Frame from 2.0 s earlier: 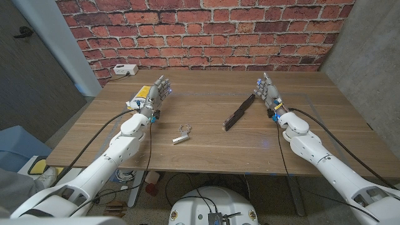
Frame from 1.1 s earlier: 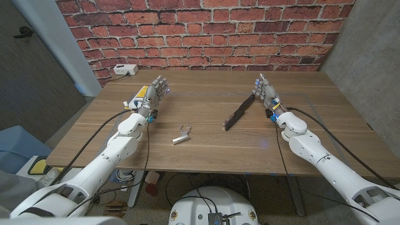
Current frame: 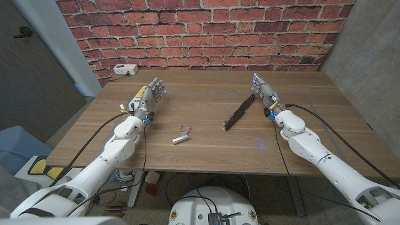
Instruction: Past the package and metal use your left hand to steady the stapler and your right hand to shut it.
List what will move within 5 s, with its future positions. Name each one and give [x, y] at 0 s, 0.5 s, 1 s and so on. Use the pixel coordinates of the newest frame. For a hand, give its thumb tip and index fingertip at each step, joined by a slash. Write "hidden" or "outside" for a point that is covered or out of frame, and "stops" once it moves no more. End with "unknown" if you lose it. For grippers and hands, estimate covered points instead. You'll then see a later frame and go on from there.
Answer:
left hand: [156, 78]/[162, 81] [158, 79]/[164, 81] [158, 79]/[164, 82] [156, 80]/[162, 82] [155, 82]/[161, 83] [155, 82]/[162, 84] [158, 82]/[165, 84] [160, 81]/[168, 84] [162, 82]/[169, 85] stops
right hand: [255, 74]/[254, 78] [253, 75]/[254, 78] [249, 77]/[253, 77] [244, 79]/[251, 76] [241, 82]/[249, 75] [238, 85]/[247, 75] [238, 87]/[246, 75] [241, 89]/[246, 75] [241, 91]/[245, 77] [243, 93]/[244, 78] [244, 95]/[242, 79]

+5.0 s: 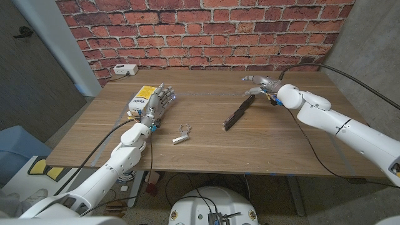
right hand: [244, 94]/[242, 79] [245, 97]/[241, 81] [246, 98]/[241, 84] [246, 100]/[241, 86] [246, 101]/[240, 88] [247, 101]/[241, 90] [248, 102]/[240, 92] [249, 101]/[240, 93] [250, 101]/[240, 93] stops

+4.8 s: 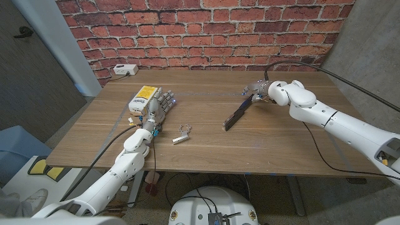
right hand: [252, 100]/[243, 94] [253, 100]/[244, 95] [253, 101]/[245, 96] [254, 102]/[245, 97] [254, 103]/[246, 98] [254, 104]/[246, 99] [253, 104]/[246, 99] [253, 105]/[246, 100] stops

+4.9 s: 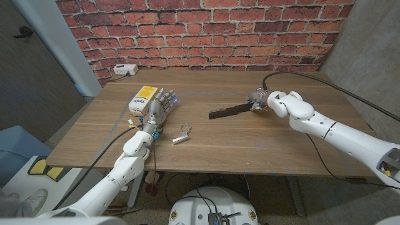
black stapler: [233, 111] [232, 107] [231, 103] [231, 100] [231, 96] [231, 93] [231, 90] [231, 87] [230, 85] [229, 84] [227, 83]
left hand: [162, 89]/[173, 91] [162, 88]/[172, 90] [161, 88]/[171, 90] [162, 88]/[172, 89] [164, 86]/[173, 88] [165, 85]/[174, 87] [167, 84]/[176, 86] [169, 82]/[179, 84] [171, 81]/[180, 82] stops
right hand: [251, 109]/[248, 102] [251, 106]/[247, 99] [251, 104]/[247, 96] [250, 101]/[247, 93] [250, 98]/[247, 89] [250, 94]/[247, 86] [250, 91]/[248, 82] [251, 88]/[248, 79] [251, 86]/[248, 77] [251, 85]/[247, 76] [250, 84]/[246, 74]

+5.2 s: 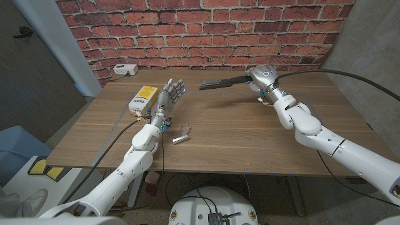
black stapler: [227, 82] [225, 79] [223, 77] [222, 77] [221, 75] [221, 74] [219, 73] [218, 74] [217, 75] stops
left hand: [171, 79]/[181, 80] [171, 78]/[182, 79] [172, 77]/[183, 78] [174, 77]/[183, 76] [176, 79]/[181, 75] [177, 79]/[181, 76] [179, 79]/[183, 76] [182, 79]/[184, 76] [184, 79]/[186, 76] [186, 79]/[187, 77] [188, 80]/[191, 77]
right hand: [249, 83]/[246, 73] [247, 80]/[243, 70] [245, 78]/[242, 68] [244, 77]/[241, 67] [244, 76]/[241, 66] [243, 75]/[240, 66] [242, 75]/[239, 65] [241, 74]/[238, 65] [240, 75]/[236, 66] [240, 75]/[234, 66] [239, 76]/[233, 67]

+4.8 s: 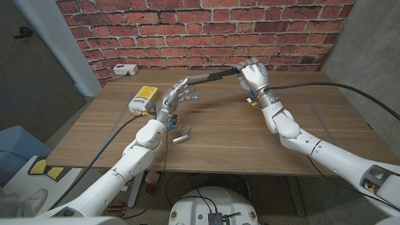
left hand: [187, 79]/[189, 77] [189, 80]/[193, 78] [190, 81]/[196, 79] [192, 82]/[198, 80] [193, 83]/[199, 81] [194, 83]/[200, 81] [195, 85]/[201, 83] [196, 86]/[202, 84] stops

